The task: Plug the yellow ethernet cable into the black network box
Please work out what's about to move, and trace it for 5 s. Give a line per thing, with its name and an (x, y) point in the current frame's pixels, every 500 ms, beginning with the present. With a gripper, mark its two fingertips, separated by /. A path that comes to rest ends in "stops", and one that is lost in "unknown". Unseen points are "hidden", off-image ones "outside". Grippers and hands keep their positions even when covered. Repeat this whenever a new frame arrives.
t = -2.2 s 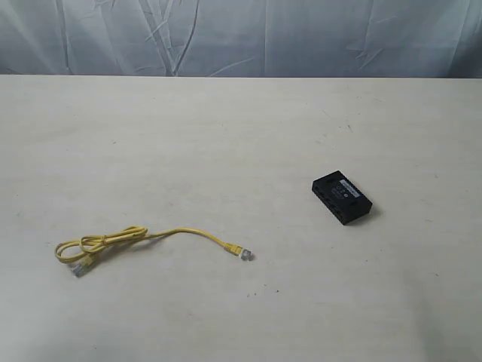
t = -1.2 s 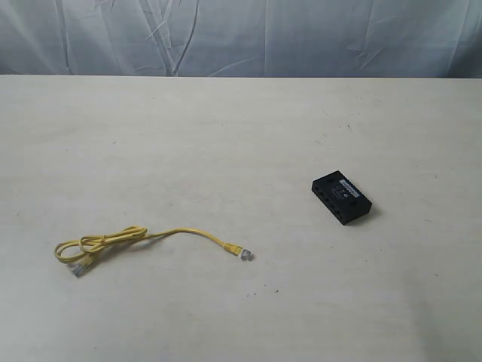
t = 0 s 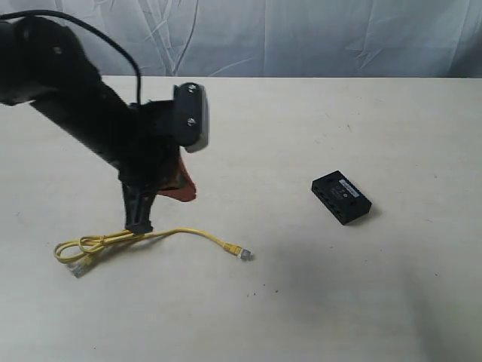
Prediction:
yellow ethernet cable: (130, 239) (130, 239) (128, 240) (124, 242) (122, 247) (120, 253) (122, 261) (140, 268) (190, 261) (218, 252) (221, 250)
robot's left gripper: (192, 199)/(192, 199) (221, 235)/(220, 237) (226, 234)/(216, 253) (224, 250)/(221, 256) (227, 227)/(226, 233) (226, 227)/(226, 233) (227, 227)/(227, 233) (235, 221)/(237, 227) (288, 210)/(290, 214) (301, 210)/(304, 214) (302, 208)/(304, 212)
robot's right gripper: outside outside outside outside outside outside outside (355, 166)/(355, 166) (351, 170)/(351, 170) (351, 173)/(351, 173) (353, 175)/(353, 175)

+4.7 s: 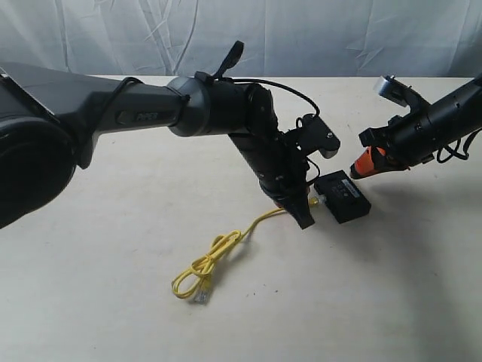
yellow ethernet cable: (222, 250) (221, 251) (223, 258) (224, 261) (223, 257) (222, 253) (227, 248) (230, 246) stops
robot's left gripper: (302, 208)/(305, 213) (300, 212)/(302, 217) (308, 225)/(311, 230) (315, 228)/(318, 232) (303, 226)/(306, 230) (293, 205)/(295, 209) (301, 205)/(304, 210) (303, 200)/(306, 205) (306, 203)/(308, 207) (305, 196)/(312, 209) (259, 153)/(260, 154)
robot's right gripper: (351, 173)/(351, 173) (355, 175)/(355, 175) (354, 182)/(354, 182) (352, 180)/(353, 180) (345, 179)/(360, 181) (344, 182)/(358, 185) (342, 187)/(356, 191) (341, 186)/(354, 190) (337, 186)/(349, 189) (339, 186)/(352, 189) (377, 154)/(380, 155)

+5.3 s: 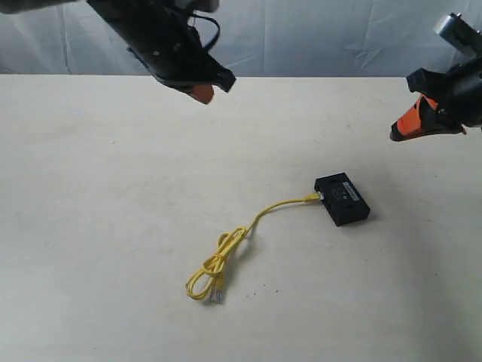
robot's left gripper: (211, 102)/(211, 102) (104, 72)/(105, 72) (73, 115)/(74, 115) (73, 115)/(74, 115) (73, 115)/(73, 115) (72, 114)/(73, 115) (72, 114)/(73, 115) (72, 114)/(73, 115) (23, 107)/(24, 108) outside outside
robot's right gripper: (392, 133)/(392, 133) outside outside outside outside outside outside outside stops

